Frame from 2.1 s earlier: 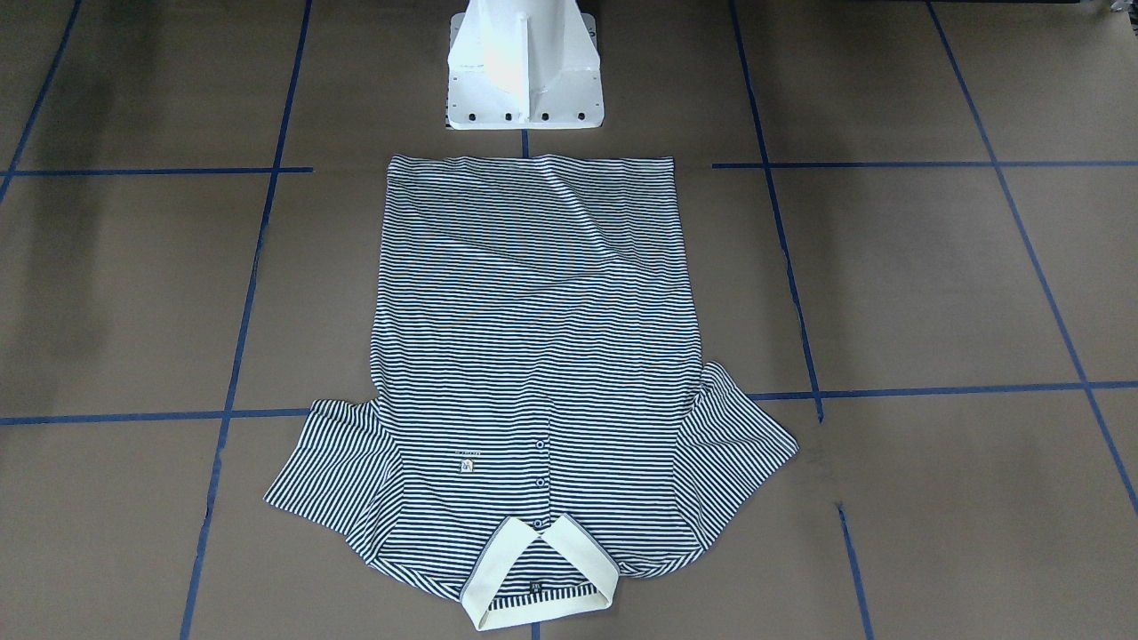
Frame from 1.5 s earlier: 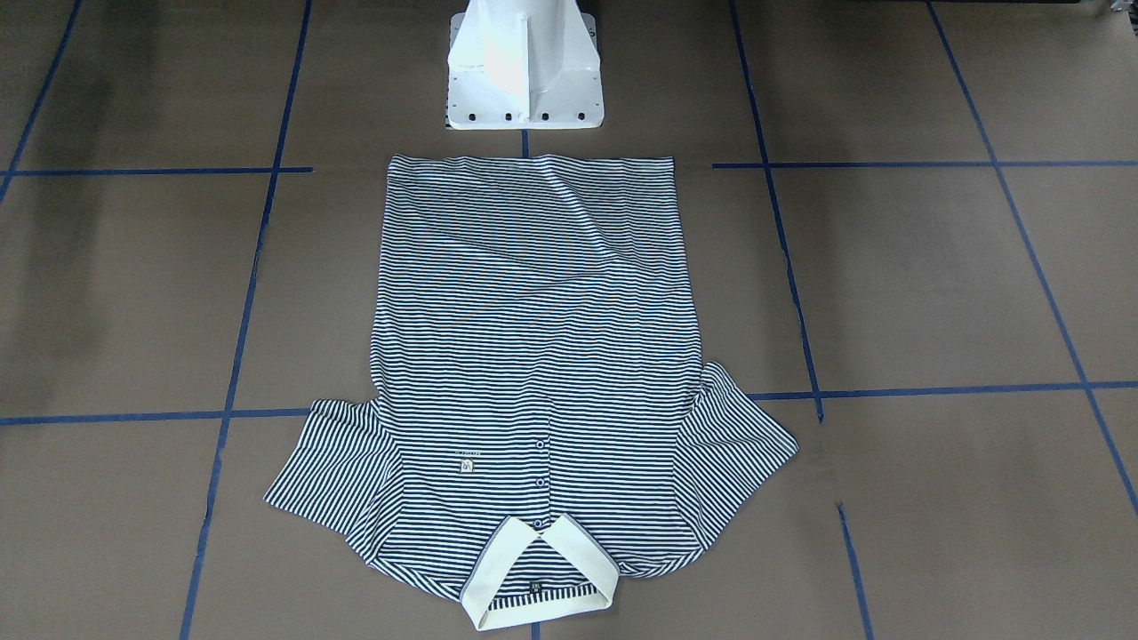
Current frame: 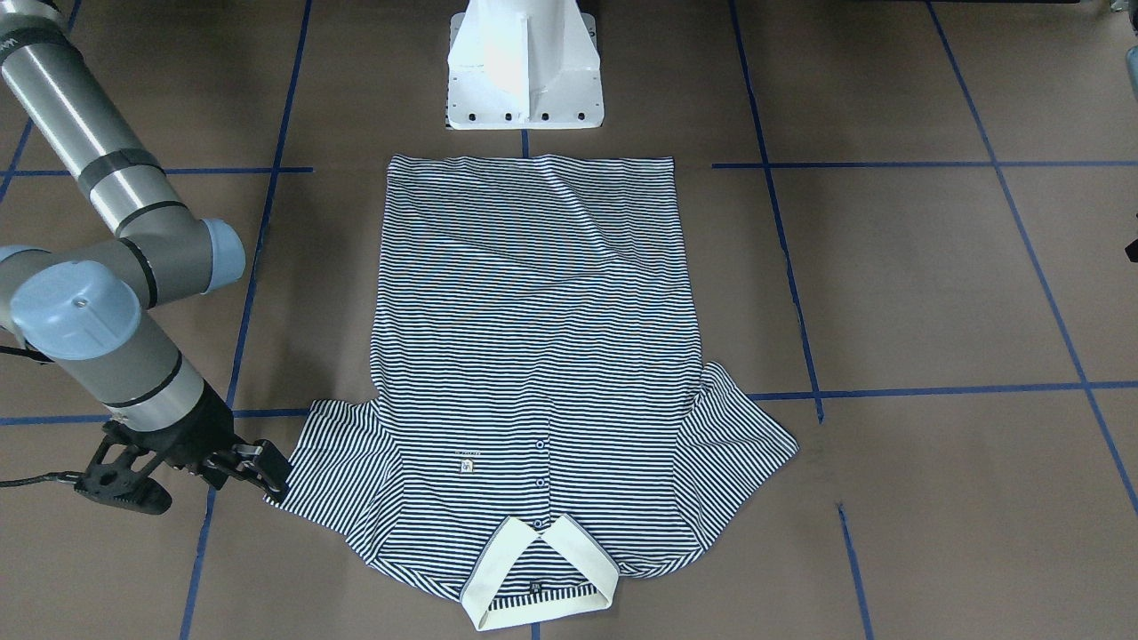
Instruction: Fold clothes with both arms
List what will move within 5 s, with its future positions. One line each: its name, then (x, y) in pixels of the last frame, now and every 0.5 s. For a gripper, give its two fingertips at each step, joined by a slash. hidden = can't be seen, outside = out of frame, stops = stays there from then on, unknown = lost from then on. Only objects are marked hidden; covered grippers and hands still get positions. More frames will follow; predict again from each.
robot's left gripper: outside/(1136, 262) outside/(1134, 261) outside/(1134, 260) outside/(1133, 257) outside/(1133, 256) outside/(1133, 256) outside/(1122, 261) (1028, 339)/(961, 324) (856, 421)/(793, 418) (809, 452)/(769, 454) (794, 454)/(779, 455)
robot's right gripper: (282, 495)/(223, 483) (291, 510)/(251, 502) (281, 509)/(281, 509) (369, 489)/(369, 489) (448, 486)/(448, 486) (463, 507)/(462, 507) (500, 513)/(465, 506) (468, 441)/(402, 436) (366, 396)/(305, 392) (361, 387)/(300, 385) (364, 386)/(304, 384)

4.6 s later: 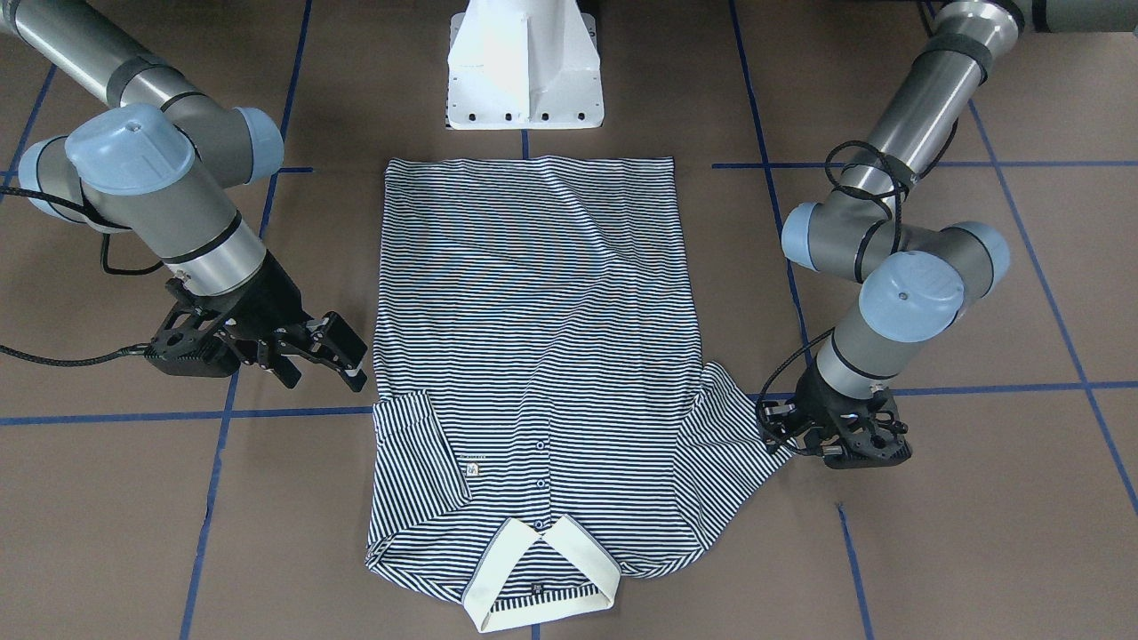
robot's left gripper: (807, 453)/(769, 454) (793, 454)/(780, 455) (773, 455)/(772, 455) (699, 461)/(698, 461) (627, 476)/(626, 476) (622, 460)/(599, 462) (662, 377)/(615, 373) (677, 363)/(632, 359) stops
robot's right gripper: (361, 387)/(300, 385) (365, 386)/(304, 383) (367, 385)/(306, 383) (367, 385)/(306, 383) (368, 384)/(308, 382) (377, 376)/(316, 373) (430, 249)/(371, 239) (440, 161)/(396, 142) (427, 164)/(393, 146) (411, 172)/(383, 155) (407, 174)/(386, 161)

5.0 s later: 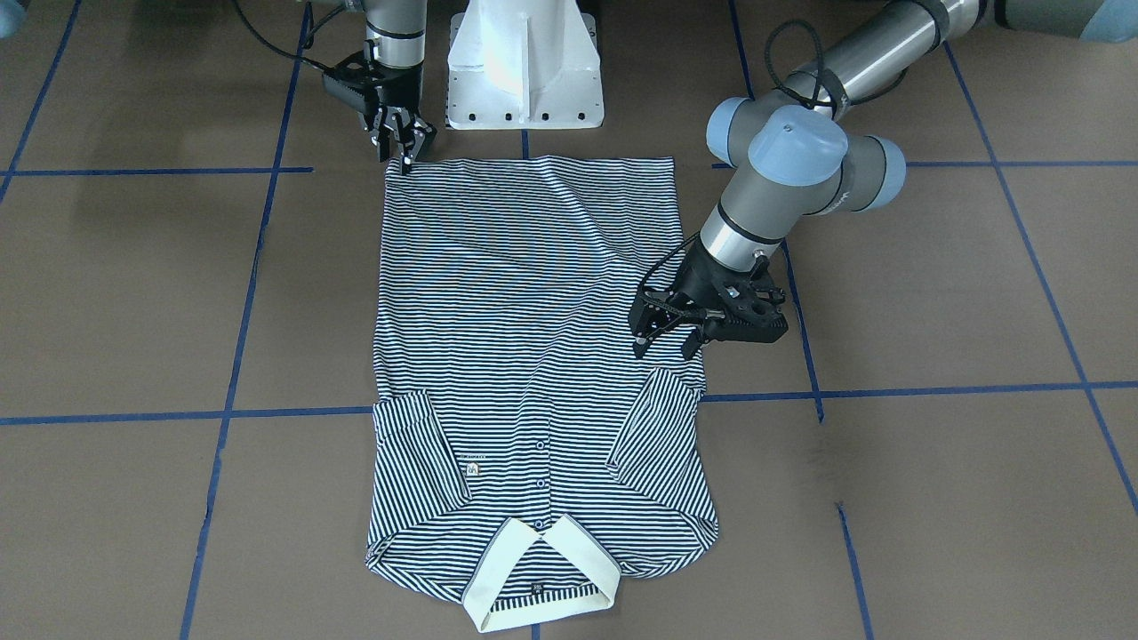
striped polo shirt: (539, 386) (539, 386) (539, 386) (539, 386) (539, 386) (539, 386) (536, 374) (532, 359) (530, 366) (531, 392) (533, 411)
robot's left gripper: (681, 361)/(636, 358) (681, 360)/(635, 357) (679, 298)/(635, 296) (685, 188)/(648, 192) (686, 170)/(654, 177) (683, 167)/(653, 174) (667, 169)/(665, 170) (657, 146)/(657, 146) (655, 107)/(655, 107) (661, 198)/(661, 199) (693, 331)/(693, 331)
robot's right gripper: (408, 174)/(385, 161) (399, 169)/(398, 168) (400, 160)/(400, 160) (398, 159)/(397, 158) (394, 159)/(394, 159) (394, 159)/(394, 159) (394, 159)/(394, 159) (392, 133)/(392, 133) (372, 118)/(372, 117) (371, 183)/(371, 183) (341, 329)/(340, 329)

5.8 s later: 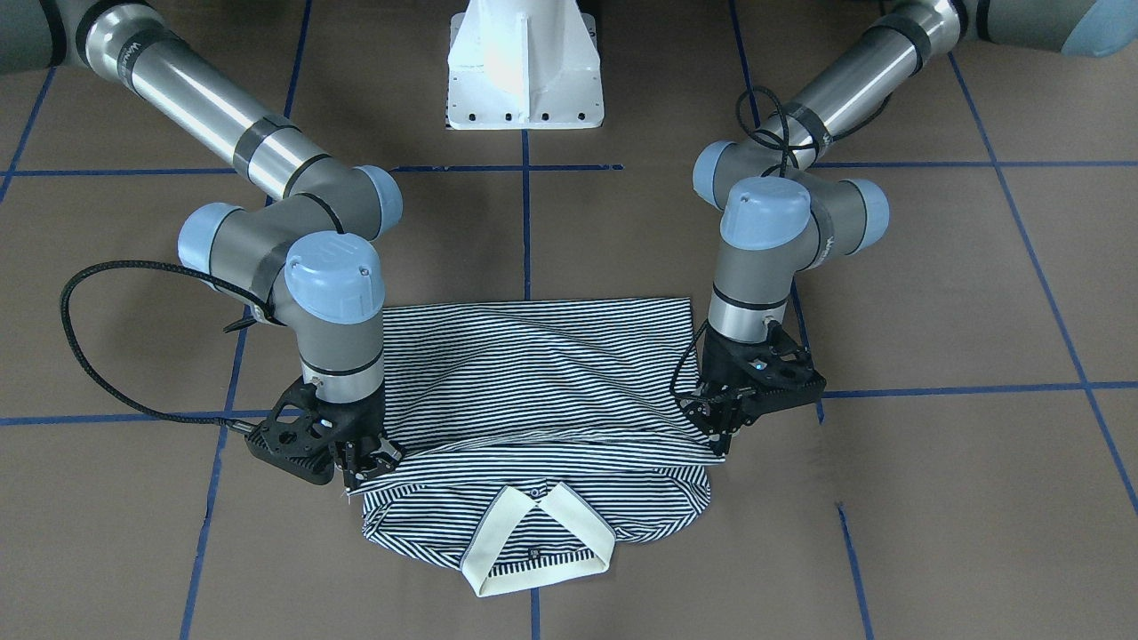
robot's left gripper: (717, 456)/(717, 457) (725, 473)/(724, 473) (736, 482)/(735, 482) (732, 469)/(731, 469) (741, 448)/(740, 448) (741, 468)/(741, 468) (739, 489)/(738, 489) (734, 494)/(733, 494) (733, 497)/(730, 497) (747, 486)/(735, 487) (755, 467)/(741, 469)
robot's right gripper: (357, 483)/(357, 483) (364, 503)/(363, 502) (363, 507)/(363, 507) (359, 480)/(358, 480) (346, 442)/(345, 441) (352, 470)/(351, 470) (356, 498)/(355, 498) (355, 512)/(355, 512) (360, 516)/(355, 513) (384, 503)/(346, 490) (367, 380)/(329, 368)

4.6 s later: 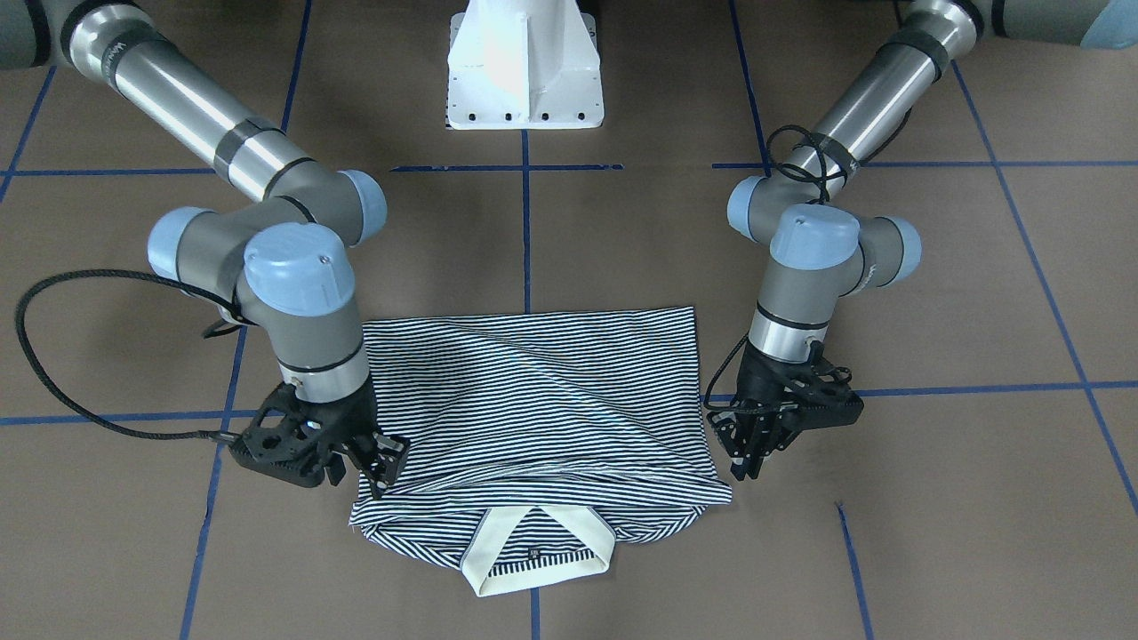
striped polo shirt: (535, 439) (535, 439) (535, 439) (535, 439) (535, 439) (494, 369) (451, 270) (439, 238) stops
robot's left gripper: (749, 482)/(736, 484) (755, 467)/(741, 468) (755, 466)/(741, 468) (754, 466)/(741, 467) (754, 466)/(741, 467) (741, 460)/(727, 461) (689, 413)/(676, 413) (674, 353)/(661, 352) (638, 259)/(617, 261) (622, 230)/(600, 234) (627, 231)/(603, 236)
robot's right gripper: (382, 493)/(342, 480) (369, 371)/(333, 359) (387, 341)/(354, 326) (390, 335)/(361, 323) (379, 327)/(378, 327) (377, 227)/(376, 227) (387, 94)/(386, 94) (389, 79)/(363, 76) (376, 130)/(330, 122) (347, 177)/(304, 165) (345, 187)/(301, 173)

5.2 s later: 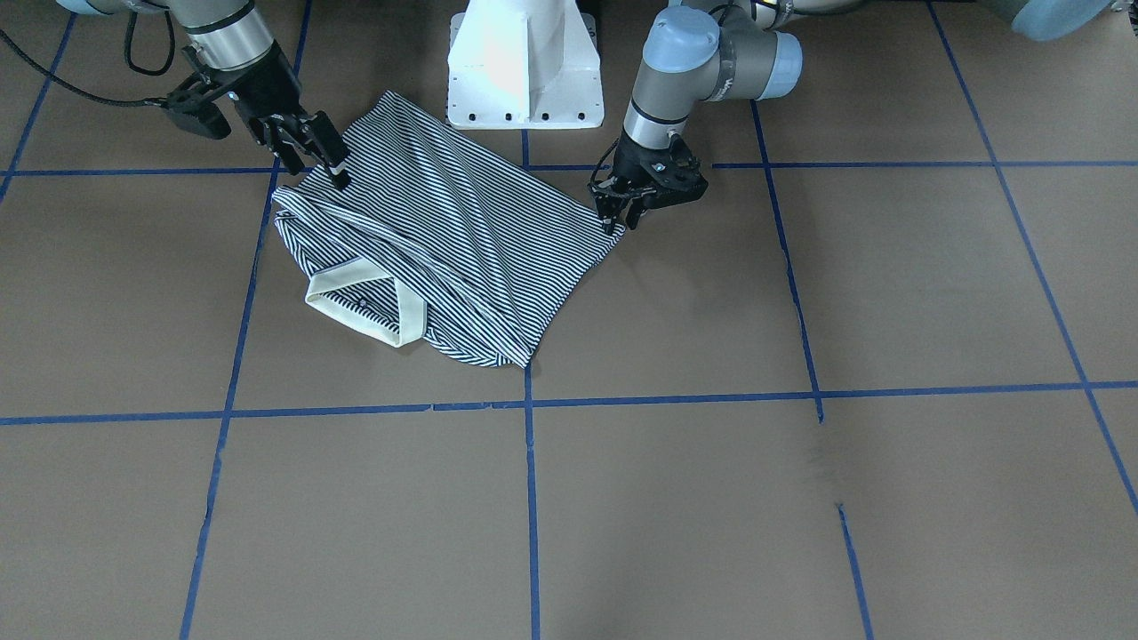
striped polo shirt: (439, 238) (473, 273) (507, 307) (541, 342) (546, 349) (549, 355) stops
robot's left gripper: (628, 232)/(605, 237) (618, 237)/(617, 238) (665, 306)/(664, 306) (670, 468)/(669, 468) (695, 491)/(682, 492) (731, 409)/(711, 409) (734, 401)/(713, 401) (731, 399)/(711, 399) (730, 397)/(709, 398) stops
robot's right gripper: (345, 188)/(302, 175) (349, 193)/(306, 179) (351, 192)/(308, 179) (350, 193)/(308, 180) (384, 202)/(340, 192) (479, 211)/(426, 200) (520, 208)/(461, 204) (515, 218)/(458, 219) (490, 226)/(433, 228) (439, 227)/(380, 230) (478, 246)/(417, 250)

